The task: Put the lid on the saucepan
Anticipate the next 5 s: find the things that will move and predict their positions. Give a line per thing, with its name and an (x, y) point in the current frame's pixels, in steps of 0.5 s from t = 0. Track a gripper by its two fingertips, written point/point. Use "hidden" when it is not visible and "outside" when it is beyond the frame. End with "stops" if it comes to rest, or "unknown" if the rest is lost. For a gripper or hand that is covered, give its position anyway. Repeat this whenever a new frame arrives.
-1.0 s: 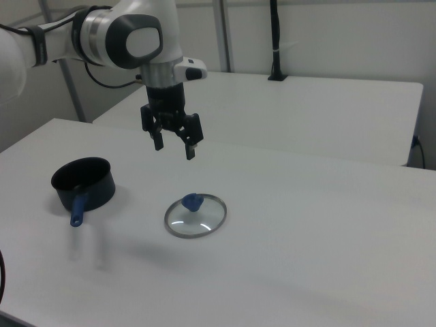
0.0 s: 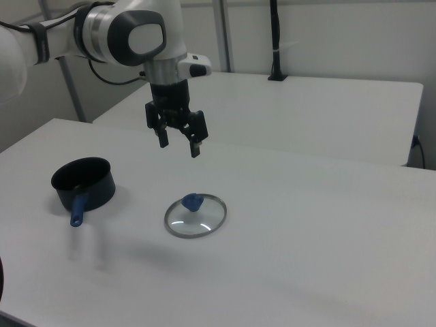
glass lid with blue knob: (196, 215) (196, 215) (196, 215) (196, 215) (196, 215) (195, 215) (194, 215) (197, 202) (197, 185) (170, 176) (143, 168)
robot gripper: (164, 146)/(195, 156) (166, 151)/(196, 161) (169, 160)/(198, 169) (174, 182)/(202, 191) (177, 200)/(203, 206) (180, 202)/(202, 208) (182, 202)/(202, 208) (185, 189)/(204, 195) (186, 172)/(205, 178) (159, 164)/(177, 170) (132, 157)/(149, 162)

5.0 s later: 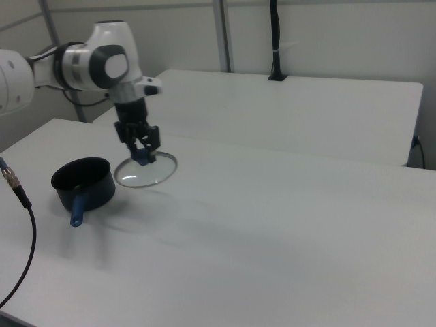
glass lid with blue knob: (146, 168) (121, 168) (96, 168) (80, 168) (80, 170) stops
robot gripper: (135, 157)/(151, 162) (110, 157)/(125, 162) (85, 157)/(99, 161) (69, 158)/(83, 162) (70, 160)/(84, 164) (70, 163)/(84, 166) (70, 161)/(87, 165) (71, 160)/(90, 164) (74, 146)/(96, 151) (77, 129)/(103, 133) (101, 126)/(128, 131)

